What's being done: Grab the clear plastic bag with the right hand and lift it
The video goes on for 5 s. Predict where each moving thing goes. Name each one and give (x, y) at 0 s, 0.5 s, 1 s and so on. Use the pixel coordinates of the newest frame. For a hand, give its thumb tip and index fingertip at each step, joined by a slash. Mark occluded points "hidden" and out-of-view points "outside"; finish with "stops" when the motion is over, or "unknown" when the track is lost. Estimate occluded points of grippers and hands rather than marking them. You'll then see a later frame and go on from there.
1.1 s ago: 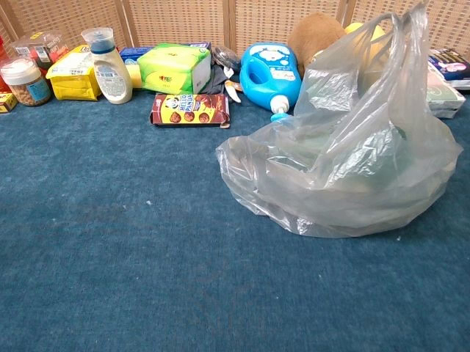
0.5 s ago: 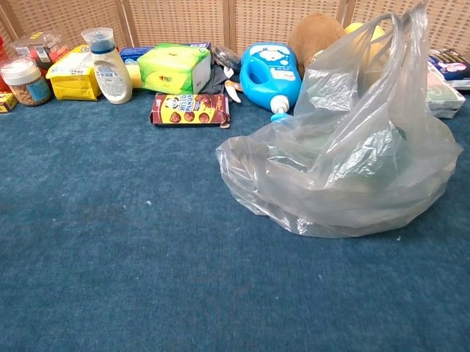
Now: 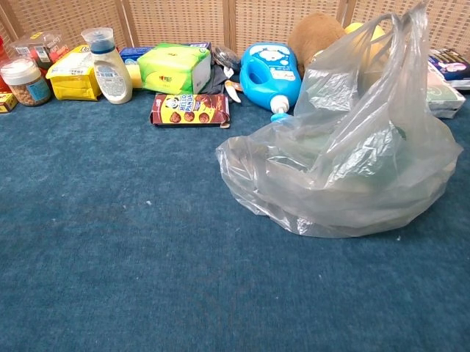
clear plastic bag with green bottle: (348, 145) (348, 145) (348, 145) (350, 145) (350, 145) (346, 142) (341, 139) (333, 136) (331, 131) (331, 122) (350, 97)
five-fingered robot hand: outside outside (469, 112)/(461, 88) (437, 111)/(413, 92) (397, 103)/(379, 87) (359, 89)/(341, 73) (328, 76)/(314, 51) (283, 62)/(275, 38) (296, 15)/(286, 6) outside outside

